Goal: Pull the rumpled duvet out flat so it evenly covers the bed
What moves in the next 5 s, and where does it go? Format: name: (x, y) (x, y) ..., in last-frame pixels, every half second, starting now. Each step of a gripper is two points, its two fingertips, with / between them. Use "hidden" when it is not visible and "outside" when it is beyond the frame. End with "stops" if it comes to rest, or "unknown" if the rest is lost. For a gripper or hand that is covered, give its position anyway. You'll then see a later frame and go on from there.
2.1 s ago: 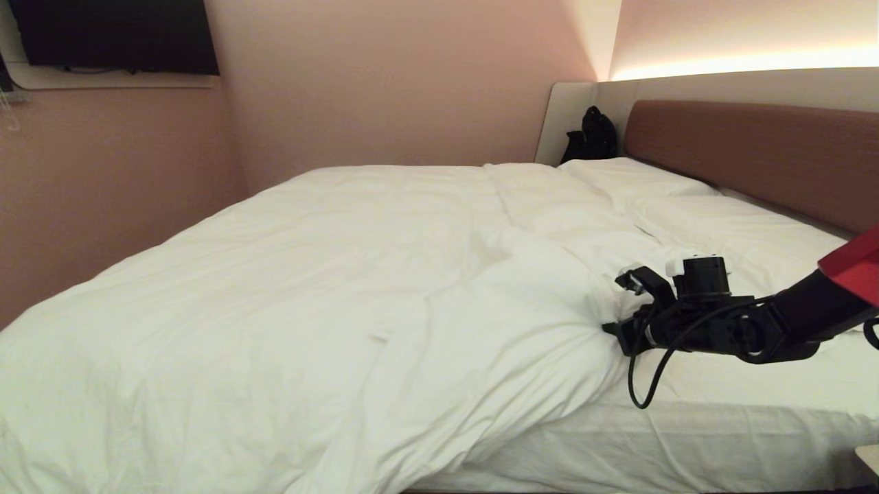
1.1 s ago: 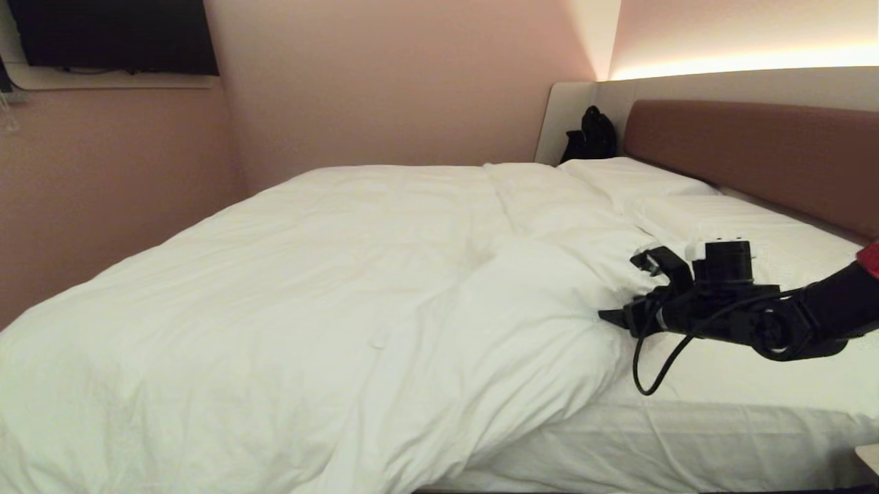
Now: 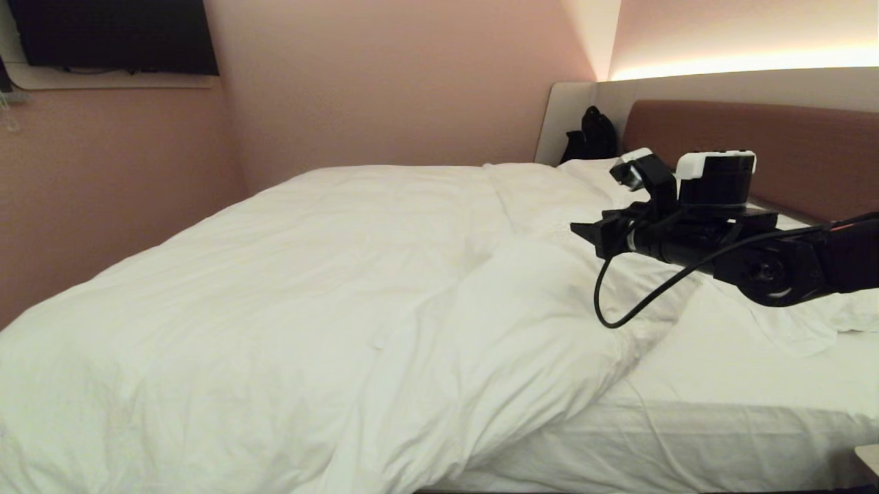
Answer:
robot's right gripper: (575, 226)/(604, 214) (566, 223)/(566, 223) (557, 228)/(557, 228) (554, 231)/(554, 231) (554, 245)/(554, 245) (556, 261)/(556, 261) (547, 268)/(560, 265) (531, 281)/(564, 272) (524, 308)/(561, 296) (519, 323)/(557, 311) (521, 329)/(554, 318)

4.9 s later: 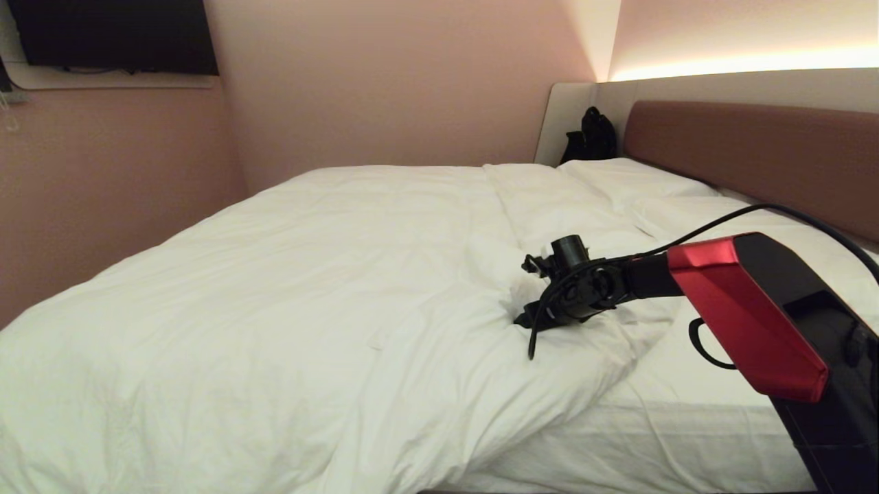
robot's right gripper: (520, 329)/(556, 317) (530, 327)/(546, 322) (540, 319)/(542, 318) (554, 307)/(556, 306) (576, 314)/(578, 313) (600, 334)/(603, 333) (608, 336)/(610, 335) (607, 337)/(609, 336) (596, 339)/(621, 332) (593, 329)/(636, 316) (600, 303)/(653, 287)

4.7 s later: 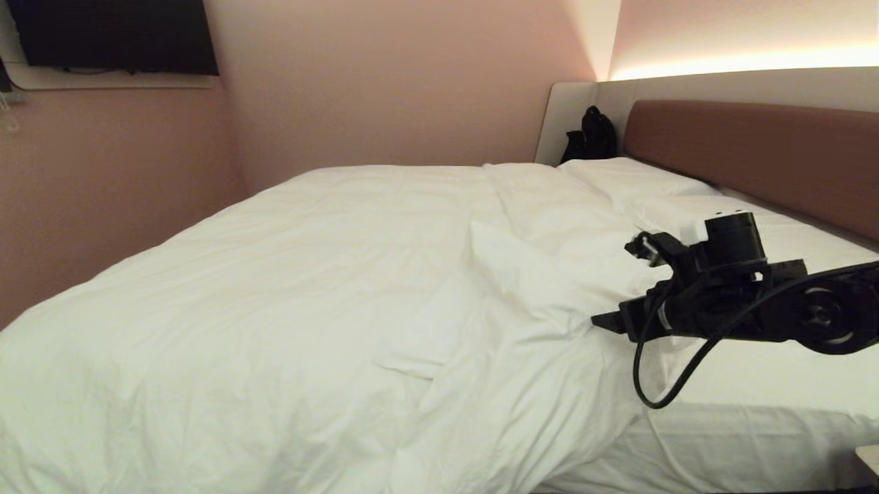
robot's right gripper: (596, 319)/(643, 305) (602, 290)/(658, 273) (609, 241)/(643, 232) (597, 221)/(597, 221) (572, 229)/(572, 229) (558, 239)/(558, 239) (548, 249)/(548, 248) (529, 254)/(554, 248) (503, 258)/(542, 247) (488, 262)/(532, 248) (490, 284)/(534, 269)

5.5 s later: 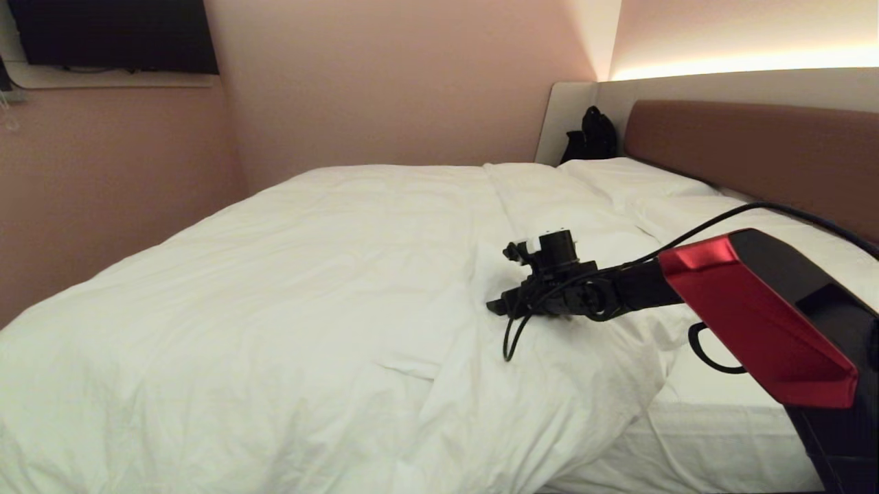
white duvet: (367, 335) (367, 335) (367, 335) (369, 336) (372, 337) (378, 338) (384, 340) (387, 341) (388, 342) (392, 343) (400, 344)
robot's right gripper: (493, 305)/(535, 290) (501, 309)/(528, 300) (516, 300)/(516, 300) (525, 288)/(526, 287) (556, 274)/(557, 274) (604, 281)/(604, 281) (648, 328)/(649, 328) (656, 342)/(657, 341) (657, 346)/(658, 346) (645, 354)/(675, 339) (660, 336)/(714, 310)

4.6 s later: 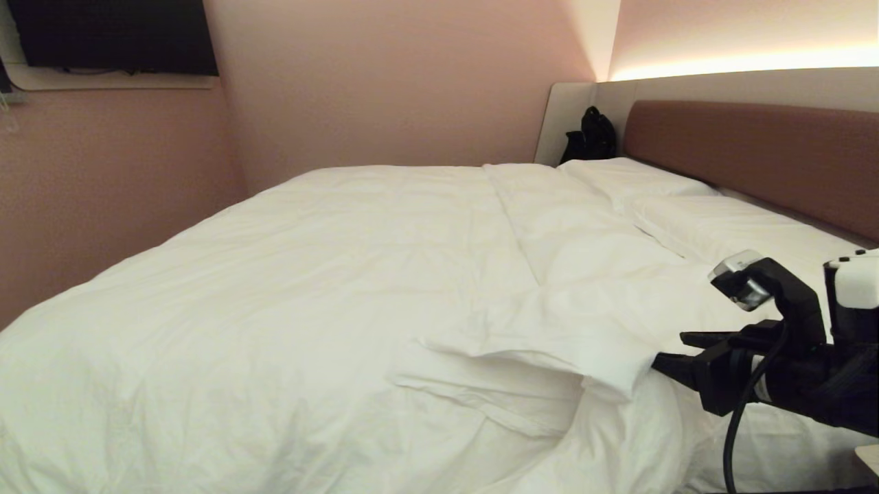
white duvet: (393, 343) (402, 344) (410, 345) stops
robot's right gripper: (645, 353)/(681, 336) (665, 329)/(722, 302) (668, 323)/(725, 296) (713, 340)/(715, 339) (748, 353)/(748, 353) (662, 300)/(662, 300) (592, 308)/(598, 306) (564, 317)/(600, 304) (564, 331)/(612, 312) (569, 342)/(619, 321) (559, 351)/(609, 328)

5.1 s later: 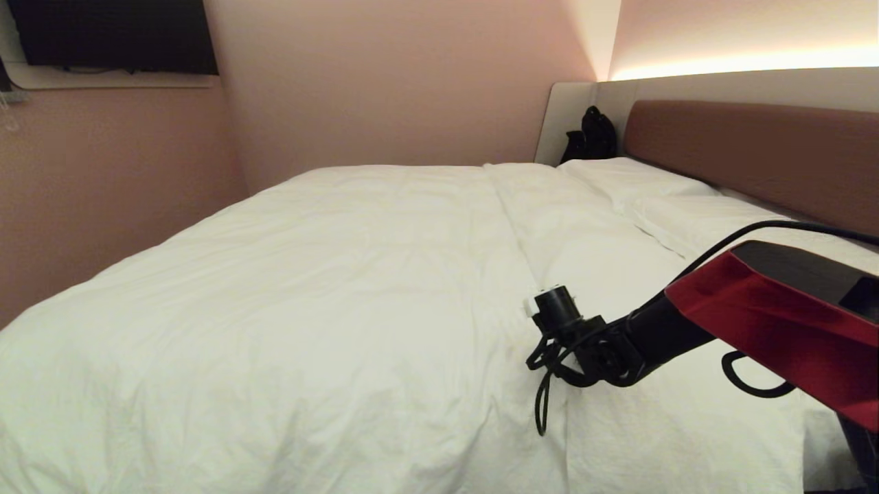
robot's right gripper: (556, 353)/(606, 330) (559, 350)/(610, 327) (573, 349)/(624, 327) (578, 347)/(630, 326) (585, 343)/(635, 323) (599, 335)/(617, 329) (609, 330)/(610, 329) (618, 331)/(619, 330) (624, 340)/(625, 339) (621, 339)/(623, 338) (595, 344)/(625, 332)

